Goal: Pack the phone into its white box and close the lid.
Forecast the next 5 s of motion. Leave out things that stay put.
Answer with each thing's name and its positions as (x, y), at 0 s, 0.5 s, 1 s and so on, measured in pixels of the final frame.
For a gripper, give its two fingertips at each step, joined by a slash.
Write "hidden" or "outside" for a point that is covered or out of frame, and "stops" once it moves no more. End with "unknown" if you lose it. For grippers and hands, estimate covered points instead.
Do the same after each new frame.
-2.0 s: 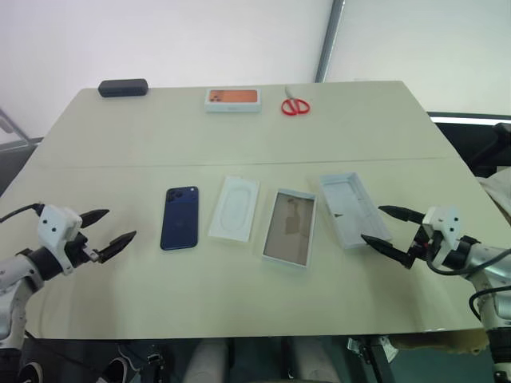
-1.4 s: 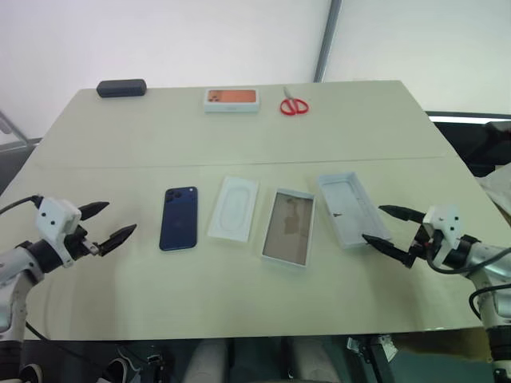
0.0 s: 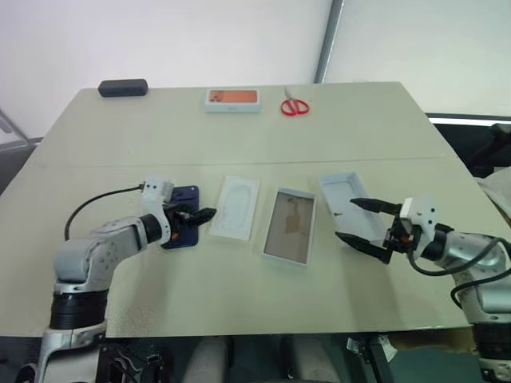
white insert tray: (235, 209) (235, 208) (236, 207) (238, 208) (238, 208) (230, 189) (233, 186) (237, 192) (242, 190) (252, 191) (267, 201)
white box base with brown interior: (290, 228) (290, 228) (290, 228) (290, 228) (290, 228) (290, 228) (288, 225) (285, 220) (277, 214) (271, 208) (267, 208)
left gripper: (212, 210)/(216, 211) (225, 201)/(228, 204) (235, 194)/(237, 197) (231, 203)/(232, 206) (227, 207)/(228, 210) (218, 190)/(218, 192) (220, 188)/(221, 190) (224, 193)/(225, 196) (229, 191)/(230, 194) (239, 192)/(240, 195) (254, 203)/(251, 215)
right gripper: (350, 200)/(335, 233) (345, 200)/(330, 233) (339, 198)/(325, 231) (336, 193)/(321, 228) (333, 190)/(318, 226) (309, 211)/(297, 249) (283, 238)/(278, 262) (275, 246)/(273, 253) (273, 214)/(269, 231) (287, 189)/(280, 212) (327, 188)/(316, 207)

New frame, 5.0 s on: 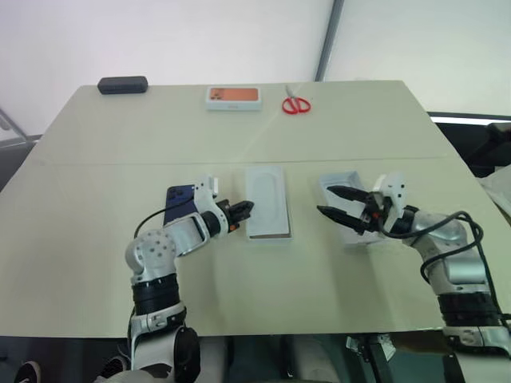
left gripper: (254, 203)/(251, 215) (255, 195)/(255, 199) (223, 184)/(240, 189) (190, 183)/(204, 193) (192, 185)/(207, 194) (188, 186)/(201, 193) (150, 201)/(150, 204) (161, 211)/(160, 214) (176, 209)/(174, 214) (182, 212)/(180, 218) (191, 213)/(189, 218)
right gripper: (327, 188)/(316, 207) (316, 189)/(307, 209) (288, 180)/(281, 192) (256, 200)/(255, 203) (257, 210)/(256, 212) (258, 197)/(257, 199) (210, 192)/(209, 195) (194, 210)/(194, 214) (196, 210)/(196, 215) (199, 209)/(199, 215) (205, 209)/(204, 216)

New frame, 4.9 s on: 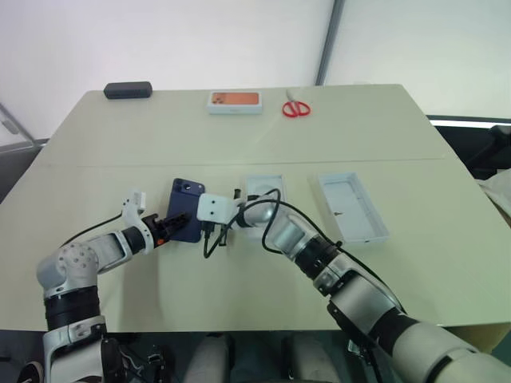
dark blue phone: (185, 211) (187, 205) (189, 199) (197, 194) (200, 195) (203, 196) (201, 192) (195, 173) (203, 179) (217, 190) (234, 202)
white insert tray: (266, 207) (265, 206) (265, 205) (264, 205) (264, 205) (264, 205) (264, 204) (239, 207) stops
white box base with brown interior: (267, 209) (266, 208) (266, 208) (266, 207) (266, 207) (266, 207) (265, 206) (239, 208) stops
white box lid with phone picture: (352, 208) (352, 207) (351, 206) (351, 205) (351, 205) (351, 205) (349, 205) (343, 203) (343, 203) (346, 203) (348, 204)
left gripper: (191, 214)/(188, 219) (192, 209)/(190, 215) (193, 205)/(191, 210) (202, 201)/(200, 207) (205, 202)/(203, 207) (207, 203)/(204, 209) (204, 199)/(202, 205) (200, 179)/(198, 184) (208, 186)/(205, 192) (221, 192)/(219, 198) (236, 198)/(234, 203)
right gripper: (201, 209)/(201, 215) (219, 207)/(217, 221) (237, 206)/(233, 228) (255, 219)/(254, 247) (260, 223)/(260, 251) (261, 227)/(260, 245) (258, 229)/(257, 241) (232, 230)/(229, 244) (239, 216)/(234, 243) (259, 203)/(253, 232) (279, 192)/(269, 218)

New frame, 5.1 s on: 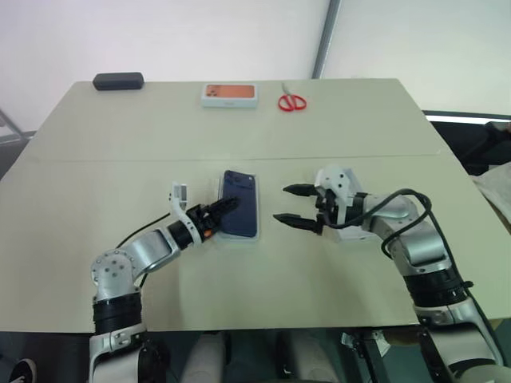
dark blue phone: (238, 204) (238, 204) (237, 207) (238, 207) (239, 207) (240, 207) (273, 208) (285, 208) (293, 208) stops
white insert tray: (237, 207) (237, 207) (237, 207) (238, 207) (239, 207) (241, 207) (274, 208) (286, 208) (294, 208) stops
white box base with brown interior: (238, 209) (238, 209) (238, 209) (238, 209) (239, 208) (241, 208) (274, 210) (286, 210) (294, 211) stops
white box lid with phone picture: (349, 204) (349, 204) (349, 204) (349, 204) (349, 204) (349, 204) (351, 204) (356, 204) (361, 203) stops
left gripper: (240, 199)/(237, 204) (240, 195)/(237, 202) (231, 193)/(229, 199) (226, 197)/(226, 203) (222, 202)/(222, 207) (220, 206)/(221, 210) (252, 207)/(252, 210) (263, 207)/(263, 210) (271, 207)/(271, 211) (258, 201)/(257, 205) (249, 198)/(248, 201)
right gripper: (283, 189)/(272, 215) (283, 188)/(274, 215) (277, 191)/(267, 218) (272, 196)/(265, 215) (266, 202)/(263, 212) (263, 207)/(263, 209) (295, 207)/(295, 210) (306, 206)/(306, 209) (315, 206)/(315, 209) (321, 188)/(320, 192) (323, 176)/(322, 179)

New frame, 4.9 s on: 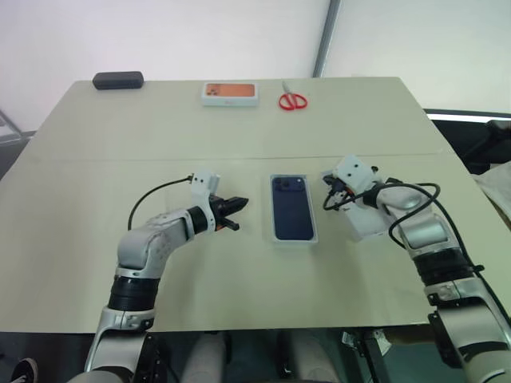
white box lid with phone picture: (363, 203) (361, 203) (363, 202) (368, 200) (372, 199) (373, 199) (376, 199) (377, 198) (377, 198) (376, 197) (362, 188)
left gripper: (248, 199)/(248, 202) (252, 194)/(251, 197) (253, 191)/(252, 194) (240, 187)/(239, 190) (220, 173)/(236, 188) (216, 168)/(236, 189) (221, 184)/(234, 214) (231, 191)/(240, 227) (234, 194)/(242, 230) (239, 195)/(247, 231) (240, 193)/(249, 230)
right gripper: (324, 176)/(323, 180) (320, 176)/(319, 178) (324, 173)/(323, 175) (334, 169)/(332, 172) (344, 164)/(325, 181) (344, 164)/(319, 183) (363, 178)/(338, 203) (355, 188)/(341, 200) (344, 201)/(338, 206) (337, 199)/(334, 203) (325, 187)/(324, 190)

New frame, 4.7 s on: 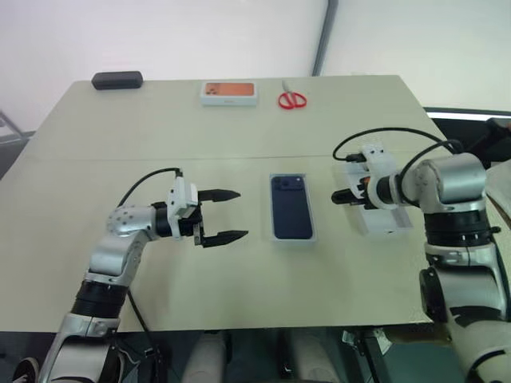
white box lid with phone picture: (376, 197) (352, 182) (329, 166) (301, 156) (262, 167) (250, 189) (252, 197) (263, 201) (274, 204) (281, 205) (286, 204)
left gripper: (241, 195)/(249, 231) (239, 192)/(249, 229) (238, 190)/(248, 226) (235, 186)/(247, 220) (223, 177)/(240, 206) (213, 179)/(229, 199) (243, 197)/(244, 199) (242, 195)/(243, 197) (242, 192)/(242, 194) (250, 198)/(250, 201) (262, 201)/(262, 204)
right gripper: (333, 194)/(331, 198) (320, 182)/(319, 185) (306, 169)/(306, 173) (288, 161)/(288, 164) (254, 169)/(254, 171) (241, 184)/(241, 187) (247, 188)/(247, 191) (272, 189)/(272, 192) (298, 190)/(297, 192) (303, 190)/(302, 192) (307, 189)/(306, 191)

